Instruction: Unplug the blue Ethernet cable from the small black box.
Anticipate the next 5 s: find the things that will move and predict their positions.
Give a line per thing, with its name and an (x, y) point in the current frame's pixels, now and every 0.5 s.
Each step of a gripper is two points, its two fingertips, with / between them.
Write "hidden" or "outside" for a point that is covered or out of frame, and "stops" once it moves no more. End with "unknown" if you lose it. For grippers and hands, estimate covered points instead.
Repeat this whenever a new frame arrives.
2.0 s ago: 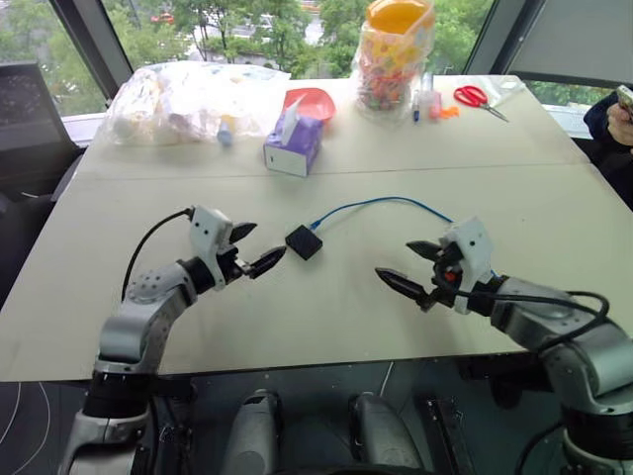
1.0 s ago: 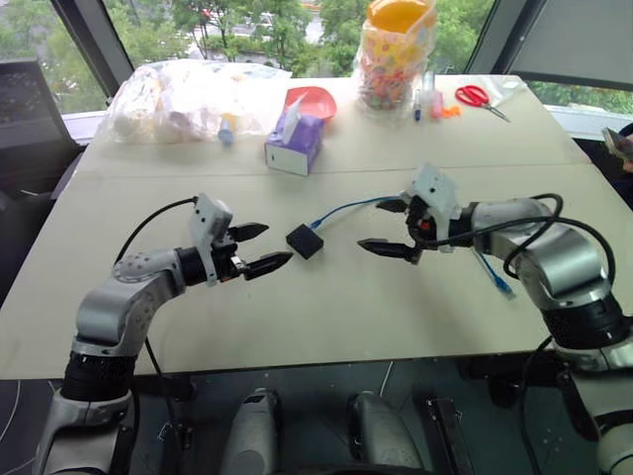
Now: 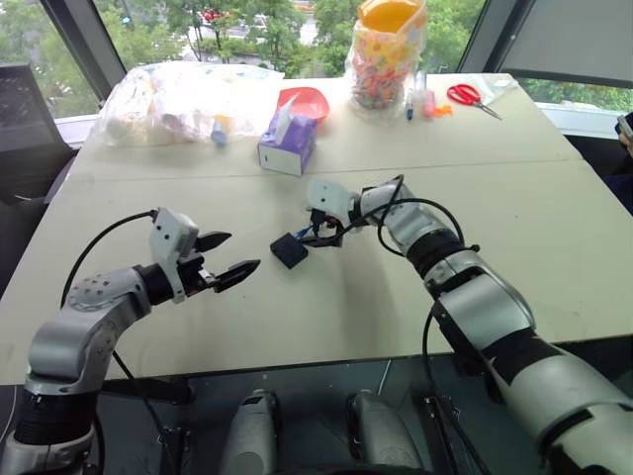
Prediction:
small black box: (289, 250) (279, 259) (297, 212) (286, 177) (268, 204) (267, 211) (255, 227) (259, 228) (261, 229) (262, 230) (264, 234)
blue Ethernet cable: (416, 219) (409, 222) (420, 218) (413, 226) (405, 232) (405, 235) (401, 242) (401, 244) (401, 245) (401, 247) (403, 249)
left gripper: (232, 235)/(261, 261) (230, 237)/(259, 263) (238, 221)/(265, 245) (265, 195)/(282, 215) (276, 201)/(284, 214) (275, 210)/(280, 217) (264, 228)/(268, 235) (267, 228)/(271, 236) (269, 229)/(273, 236) (270, 230)/(274, 238) (271, 235)/(275, 243)
right gripper: (309, 209)/(300, 242) (295, 236)/(291, 250) (321, 206)/(318, 211) (315, 165)/(314, 171) (300, 185)/(298, 193) (300, 194)/(298, 202) (318, 184)/(308, 228) (295, 207)/(286, 236) (285, 214)/(282, 228) (287, 218)/(283, 231) (291, 224)/(287, 233)

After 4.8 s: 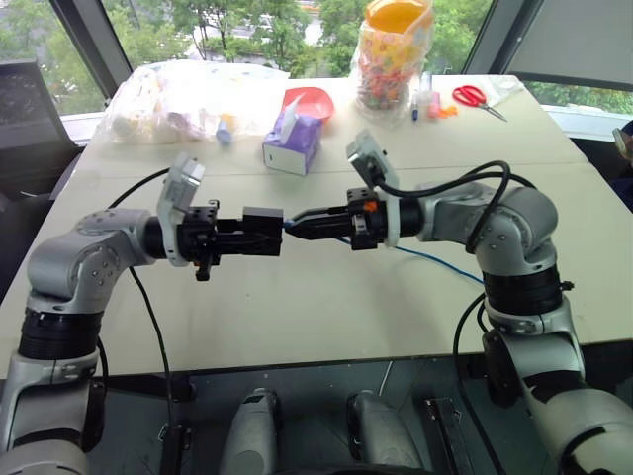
small black box: (262, 232) (266, 239) (270, 246) (271, 248) (262, 237) stops
left gripper: (270, 232)/(274, 239) (273, 239)/(277, 247) (277, 247)/(280, 255) (277, 249)/(280, 257) (270, 238)/(273, 246) stops
right gripper: (289, 221)/(285, 230) (294, 228)/(290, 238) (299, 235)/(295, 246) (303, 239)/(299, 251) (308, 235)/(304, 251) (305, 220)/(300, 239) (301, 213)/(294, 233) (295, 218)/(290, 233) (289, 223)/(286, 233) (286, 221)/(281, 240) (285, 224)/(280, 238)

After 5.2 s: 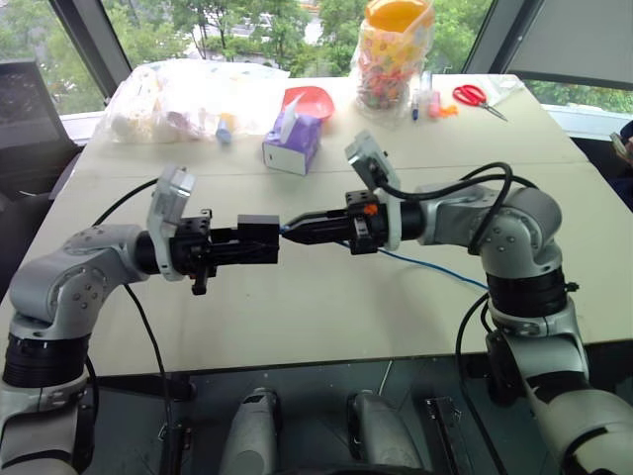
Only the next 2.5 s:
small black box: (258, 238) (258, 238) (252, 229) (295, 215) (312, 227) (303, 232)
blue Ethernet cable: (400, 256) (405, 257) (413, 251) (418, 250) (425, 246) (418, 247)
left gripper: (266, 239)/(270, 246) (266, 239)/(270, 246) (261, 230)/(265, 237) (301, 217)/(307, 225) (314, 226)/(322, 233) (295, 217)/(317, 241)
right gripper: (285, 226)/(281, 235) (301, 227)/(297, 237) (347, 203)/(344, 208) (402, 170)/(375, 191) (481, 151)/(456, 172) (443, 155)/(407, 179)

